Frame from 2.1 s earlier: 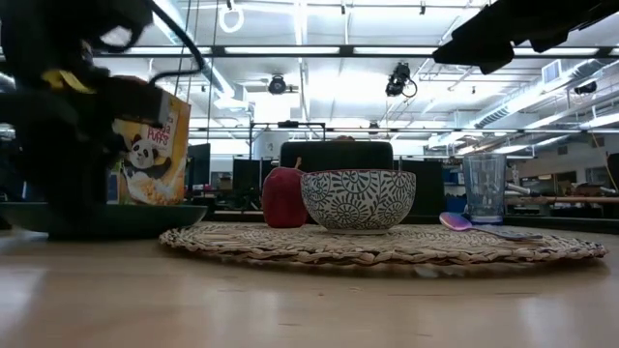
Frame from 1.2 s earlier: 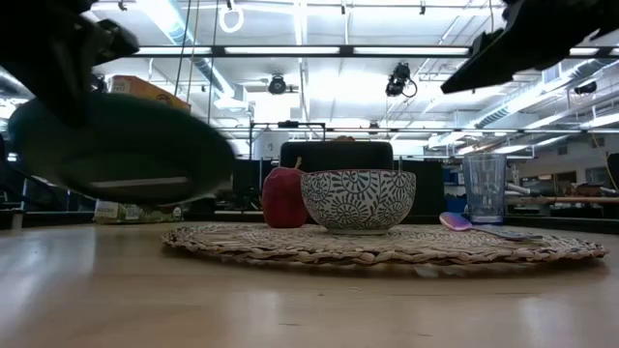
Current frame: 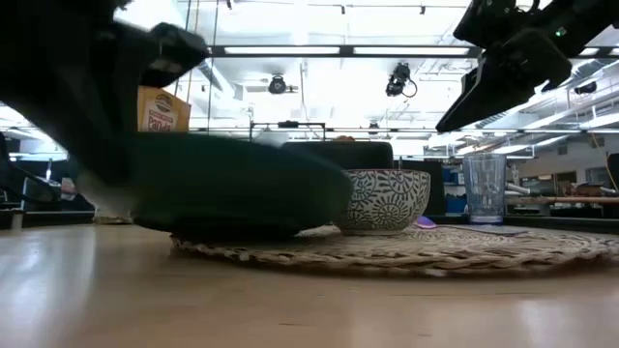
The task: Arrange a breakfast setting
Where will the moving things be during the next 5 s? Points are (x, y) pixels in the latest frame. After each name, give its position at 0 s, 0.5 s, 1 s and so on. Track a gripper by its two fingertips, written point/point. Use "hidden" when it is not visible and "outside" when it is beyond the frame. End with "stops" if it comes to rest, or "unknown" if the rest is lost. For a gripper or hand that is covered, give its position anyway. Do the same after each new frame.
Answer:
dark green plate: (211, 187) (196, 191) (182, 195) (175, 175) (182, 173) (176, 218) stops
iridescent spoon: (458, 226) (463, 227) (467, 227) (473, 227) stops
robot's left gripper: (126, 180)/(119, 181) (125, 160)/(120, 161) (102, 142)/(96, 143) (84, 180)/(78, 181) (117, 171)/(110, 173) (79, 162)/(18, 165) (177, 21)/(162, 12) (205, 96)/(195, 93) (235, 75)/(234, 70) (244, 28)/(244, 18) (245, 27)/(245, 17)
robot's right gripper: (443, 130)/(438, 131) (447, 126)/(441, 129) (449, 127)/(443, 131) (451, 127)/(444, 132) (453, 129)/(446, 134) (457, 136)/(449, 139) (397, 130)/(402, 141) (416, 113)/(424, 113) (389, 116)/(399, 118) (353, 125)/(357, 128) (344, 134)/(348, 138)

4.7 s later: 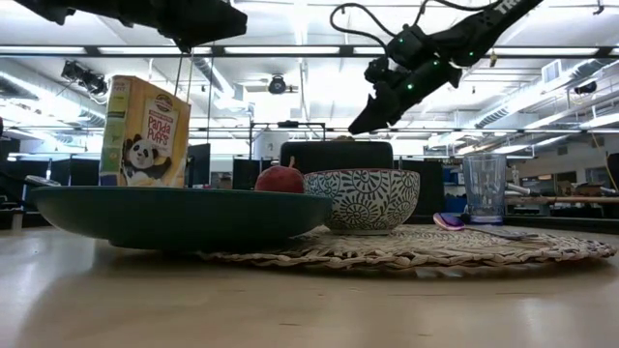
slice of toast: (342, 159) (340, 158) (338, 158) (306, 122) (266, 77) (230, 54) (209, 121) (193, 164) hidden hidden hidden
robot's left gripper: (245, 27)/(245, 18) (245, 27)/(245, 17) (244, 30)/(244, 20) (226, 24)/(225, 14) (211, 4)/outside (202, 13)/outside (196, 0)/outside (196, 1)/outside (199, 7)/outside outside outside
robot's right gripper: (348, 128)/(350, 131) (336, 138)/(339, 141) (335, 142)/(335, 142) (338, 69)/(338, 70) outside (220, 15)/(220, 15) (195, 115)/(195, 114) (195, 144)/(200, 136) (191, 160)/(204, 153) (236, 64)/(243, 74) (280, 47)/(282, 56)

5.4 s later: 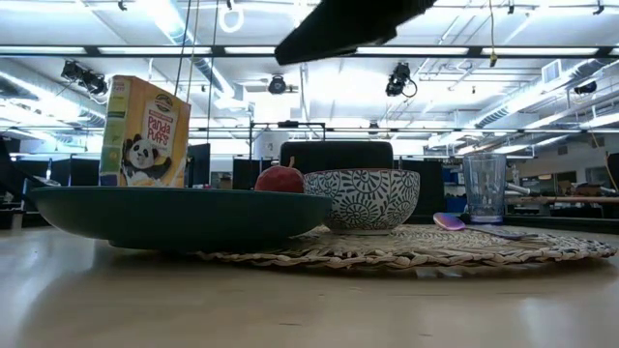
red translucent cup: hidden hidden hidden hidden hidden hidden hidden (25, 66) (108, 50) (149, 49) (153, 49)
robot's right gripper: (278, 56)/(280, 62) (265, 57)/(266, 63) (265, 56)/(264, 63) (265, 57)/(265, 65) (268, 60)/(268, 68) (282, 24)/(278, 35) outside (92, 14)/(138, 54) (92, 44)/(132, 87) (103, 67)/(139, 107) (103, 68)/(136, 101)

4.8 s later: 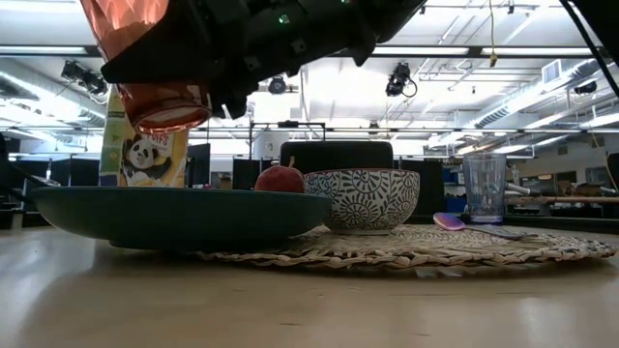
red translucent cup: (148, 50) (161, 47) (317, 46) (369, 102) (378, 142) (381, 159) (383, 168) (391, 171) (397, 170) stops
robot's left gripper: outside outside outside outside (168, 32)/(163, 18) (188, 47)/(185, 32) (196, 55)/(194, 42) (195, 56)/(194, 43) (194, 74)/(194, 64) (191, 82)/(191, 74) (183, 84)/(184, 77)
robot's right gripper: (106, 70)/(138, 105) (101, 67)/(134, 101) (295, 53)/(306, 77) (355, 137)/(365, 147) (365, 176)/(367, 184) (367, 201)/(368, 207) (368, 206)/(369, 212) (380, 191)/(379, 199) (398, 191)/(395, 200) (407, 188)/(405, 198) (428, 192)/(424, 203)

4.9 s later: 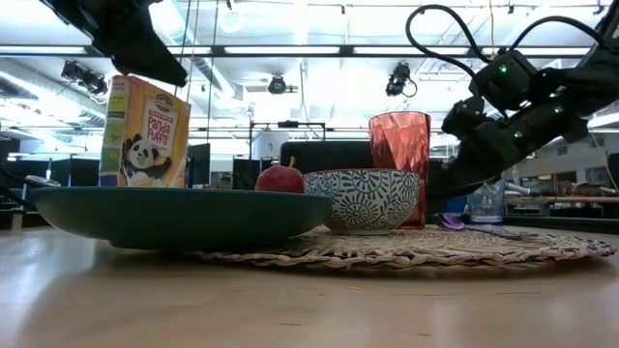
Panda Puffs cereal box: (143, 151) (143, 151) (143, 151) (144, 151) (145, 152) (143, 151) (143, 151) (145, 151) (147, 152) (157, 133) (192, 64)
robot's left gripper: (186, 82)/(186, 75) (194, 39)/(198, 31) (148, 21)/(163, 20) (98, 66)/(126, 73) (121, 79)/(148, 82) (104, 68)/(131, 67) (107, 84)/(134, 82) (127, 109)/(153, 109) (135, 141)/(160, 141) (153, 123)/(162, 122) (181, 48)/(183, 46)
robot's right gripper: (425, 191)/(421, 202) (454, 176)/(449, 186) (462, 127)/(457, 142) (471, 119)/(463, 139) (472, 118)/(465, 138) (475, 118)/(467, 140) (476, 118)/(468, 140) (476, 118)/(468, 140) (474, 108)/(464, 132) (445, 45)/(435, 74) outside/(397, 29)

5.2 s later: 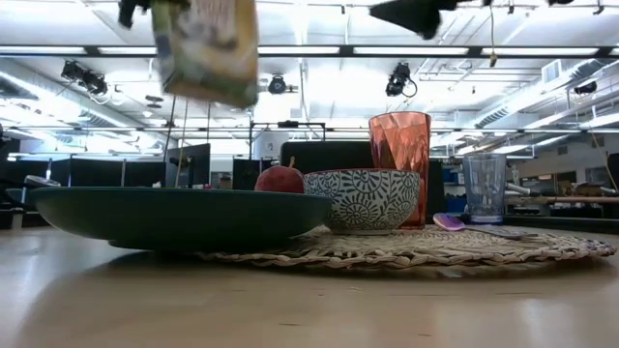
Panda Puffs cereal box: (206, 34) hidden hidden hidden hidden hidden hidden hidden (538, 7) (506, 25) (474, 43)
robot's left gripper: (190, 7)/(190, 6) outside outside outside outside outside outside outside (241, 50)/(228, 28) (248, 70)/(241, 46) (257, 75)/(251, 52)
robot's right gripper: outside/(371, 15) outside/(326, 7) outside outside outside outside outside outside outside (558, 8)/(520, 45) (538, 23)/(509, 56)

